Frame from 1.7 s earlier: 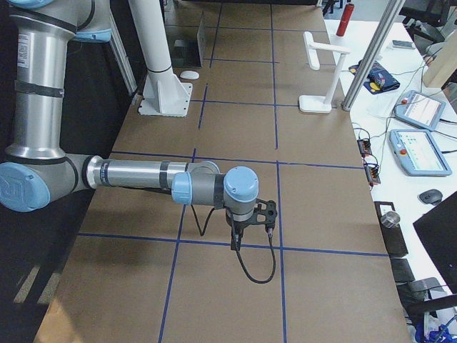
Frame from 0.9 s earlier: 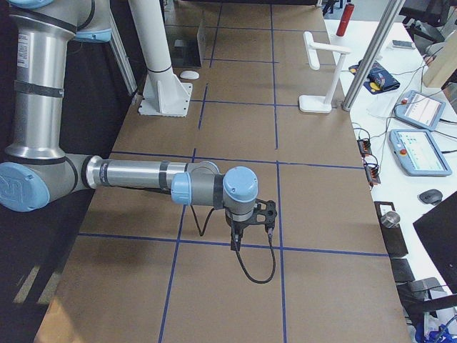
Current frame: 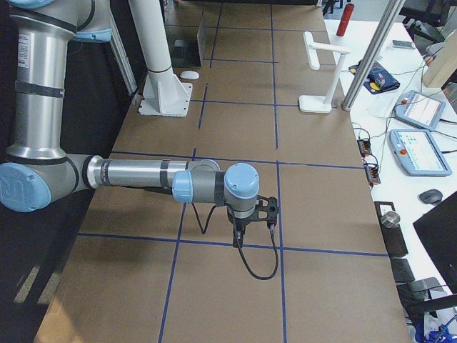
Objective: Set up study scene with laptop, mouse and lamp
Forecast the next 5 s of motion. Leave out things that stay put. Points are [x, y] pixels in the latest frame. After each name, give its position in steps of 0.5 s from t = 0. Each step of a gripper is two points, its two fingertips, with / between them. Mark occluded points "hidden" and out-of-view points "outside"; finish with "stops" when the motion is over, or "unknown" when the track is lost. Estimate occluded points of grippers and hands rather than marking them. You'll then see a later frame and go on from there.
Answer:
grey laptop: [190, 46] [190, 46] [190, 46] [190, 46] [190, 46] [190, 46] [190, 46] [192, 46] [195, 46] [197, 46] [213, 51]
robot's left gripper: outside outside outside outside [213, 9]/[226, 14] [198, 15]/[212, 19] [193, 17]/[206, 22] [194, 20]/[207, 26] [198, 23]/[205, 26] [208, 22]/[209, 22] [223, 15]/[223, 15]
robot's right gripper: [241, 216]/[239, 242] [242, 214]/[240, 240] [243, 210]/[241, 236] [243, 209]/[240, 235] [243, 206]/[242, 232] [244, 201]/[242, 227] [244, 201]/[243, 226] [244, 201]/[242, 227] [244, 201]/[242, 227] [244, 200]/[242, 226] [245, 197]/[243, 222]

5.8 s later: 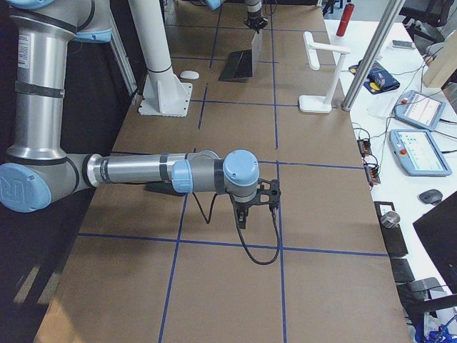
grey laptop: [243, 61] [255, 82] [261, 91] [264, 95] stops
robot's left gripper: [257, 30]/[258, 30] [271, 50]/[272, 50] [278, 64]/[279, 64] [280, 69]/[281, 69] [274, 66]/[283, 65] [253, 45]/[270, 44] [229, 36]/[242, 41] [219, 38]/[226, 46] [212, 39]/[218, 47] stops
robot's right gripper: [245, 196]/[243, 222] [245, 197]/[242, 222] [245, 196]/[243, 222] [245, 196]/[243, 222] [246, 195]/[244, 221] [244, 186]/[241, 211] [229, 176]/[223, 199] [209, 175]/[203, 195] [198, 169]/[191, 187] [180, 172]/[173, 189] [174, 178]/[167, 194]

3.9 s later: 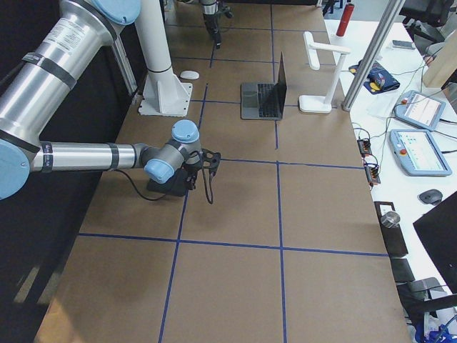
black mouse pad: [169, 182] [169, 182] [169, 182] [169, 182] [169, 181] [170, 179] [175, 172] [180, 165] [192, 157] [212, 148] [227, 141]
robot's left gripper: [213, 39]/[219, 47] [212, 39]/[217, 48] [212, 39]/[217, 47] [212, 39]/[217, 47] [212, 39]/[217, 47] [212, 39]/[217, 46] [211, 39]/[216, 47] [207, 40]/[209, 50] [202, 45]/[201, 54] [198, 48]/[196, 57] [196, 56]/[194, 65]
robot's right gripper: [200, 169]/[194, 187] [182, 171]/[175, 188] [175, 177]/[168, 193] [173, 180]/[166, 197] [171, 186]/[168, 193] [169, 190]/[169, 190] [171, 186]/[171, 186] [185, 173]/[185, 173] [198, 159]/[198, 159] [214, 149]/[214, 149] [233, 136]/[233, 136]

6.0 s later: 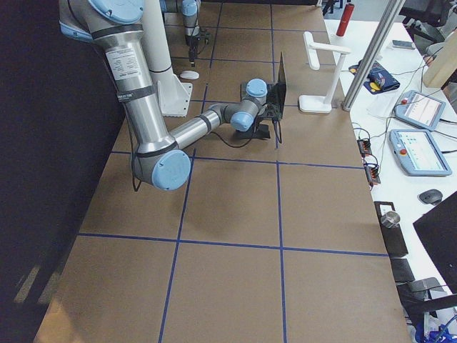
white computer mouse: [189, 75] [189, 75] [189, 75] [189, 75] [189, 75] [189, 75] [189, 75] [189, 76] [189, 77] [194, 73] [202, 70]
robot's left gripper: [196, 57]/[194, 65] [196, 57]/[194, 66] [193, 58]/[191, 67] [189, 61]/[185, 69] [187, 65]/[184, 74] [187, 68]/[184, 76] [191, 68]/[188, 77] [192, 69]/[190, 78] [192, 72]/[189, 80] [193, 72]/[192, 78] [203, 67]/[202, 72]
robot's right gripper: [256, 130]/[256, 131] [261, 131]/[260, 133] [266, 127]/[263, 141] [266, 126]/[264, 141] [266, 125]/[264, 140] [265, 126]/[263, 141] [264, 127]/[262, 142] [263, 128]/[262, 143] [261, 128]/[260, 144] [261, 128]/[260, 143] [256, 131]/[255, 146]

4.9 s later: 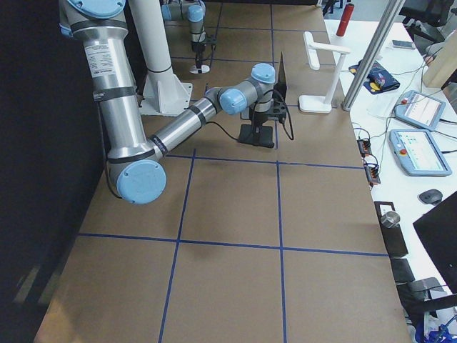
white computer mouse: [200, 69] [214, 80] [228, 97] [241, 115] [250, 124] [254, 129] [258, 133] stops
robot's left gripper: [202, 67]/[201, 72] [217, 76]/[216, 82] [231, 94]/[230, 99] [244, 112]/[244, 118] [253, 121]/[252, 127] [258, 125]/[258, 131] [259, 122]/[259, 131] [262, 120]/[263, 128] [257, 106]/[258, 113] [256, 75]/[257, 81] [264, 43]/[262, 49]
robot's right gripper: [257, 130]/[256, 145] [245, 141]/[245, 157] [237, 161]/[237, 179] [231, 187]/[232, 209] [228, 203]/[229, 227] [228, 203]/[229, 227] [229, 203]/[231, 227] [229, 203]/[231, 227] [233, 201]/[235, 225] [234, 204]/[236, 228] [230, 212]/[230, 237]

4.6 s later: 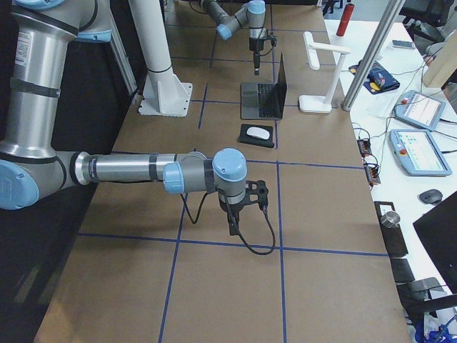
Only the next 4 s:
robot's left gripper: [258, 68]/[258, 74] [265, 37]/[263, 44] [267, 5]/[264, 13] outside outside stops
robot's right gripper: [233, 206]/[235, 230] [230, 213]/[230, 238] stops

